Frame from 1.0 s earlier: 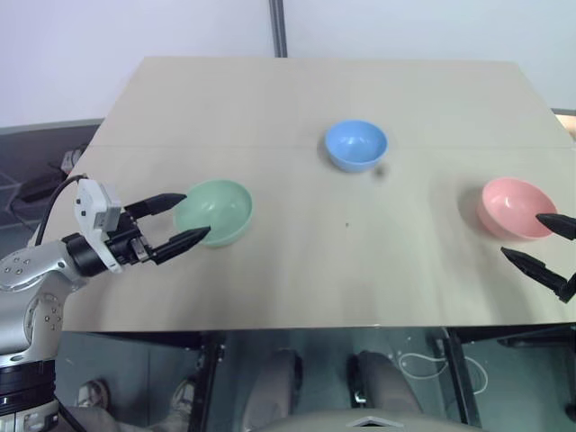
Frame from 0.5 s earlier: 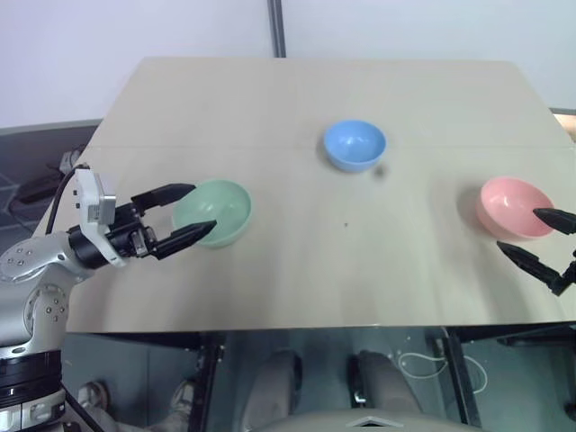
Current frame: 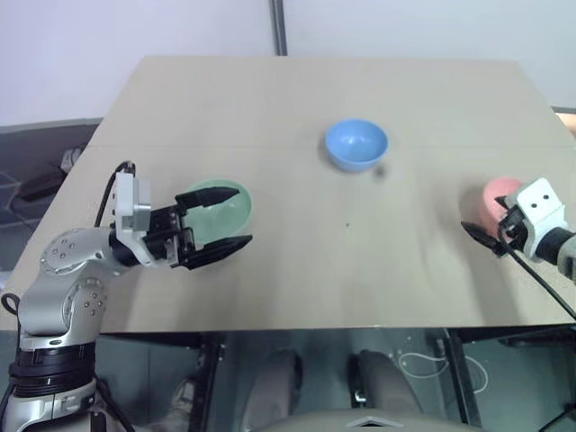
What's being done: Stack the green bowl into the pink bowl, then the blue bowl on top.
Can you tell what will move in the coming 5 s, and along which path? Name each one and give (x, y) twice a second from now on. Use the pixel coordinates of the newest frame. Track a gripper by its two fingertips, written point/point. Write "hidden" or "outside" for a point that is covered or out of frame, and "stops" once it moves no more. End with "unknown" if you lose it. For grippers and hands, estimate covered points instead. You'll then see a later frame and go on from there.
green bowl: (213, 212) (213, 212) (213, 212) (217, 217) (223, 221) (226, 211) (223, 208) (214, 203) (322, 157) (397, 199) (384, 197)
pink bowl: (516, 209) (528, 201) (411, 205) (388, 203) (384, 203) (384, 203) (384, 203) (384, 203) (394, 205) (390, 205) (382, 203)
left gripper: (240, 191)/(253, 237) (238, 196)/(254, 239) (222, 186)/(249, 218) (219, 199)/(243, 231) (217, 215)/(233, 247) (222, 203)/(235, 225) (221, 212)/(234, 239) (215, 217)/(229, 237) (315, 186)/(325, 199) (390, 196)/(371, 231) (327, 126)/(323, 159)
right gripper: (495, 198)/(461, 222) (498, 209)/(484, 214) (396, 225)/(382, 232) (375, 214)/(362, 235) (377, 203)/(360, 239) (383, 201)/(365, 237) (386, 200)/(367, 235) (388, 203)/(368, 237) (436, 220)/(408, 248) (458, 236)/(423, 258) (452, 214)/(416, 239)

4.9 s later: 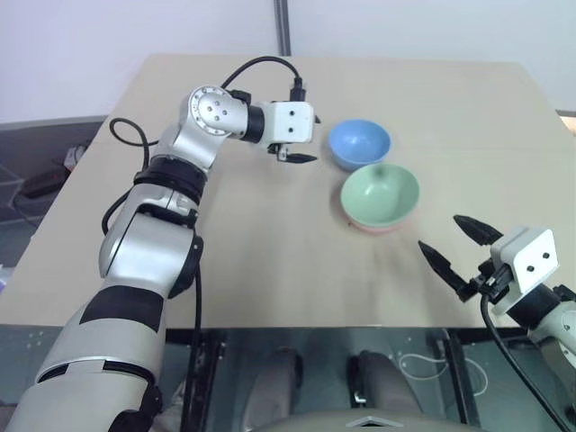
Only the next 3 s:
green bowl: (380, 196) (399, 200) (393, 198) (392, 196) (389, 195) stops
pink bowl: (379, 203) (394, 205) (391, 204) (391, 202) stops
blue bowl: (359, 145) (364, 143) (364, 143) (360, 128) (388, 185) (388, 189) (389, 193)
left gripper: (320, 121)/(318, 158) (351, 144)/(347, 161) (367, 152)/(362, 166) (361, 150)/(355, 164) (367, 182)/(357, 198) (309, 183)/(314, 210) (262, 185)/(280, 220)
right gripper: (454, 216)/(418, 240) (444, 206)/(408, 231) (442, 208)/(406, 231) (443, 207)/(407, 230) (471, 221)/(433, 241) (466, 222)/(431, 249) (462, 223)/(430, 255)

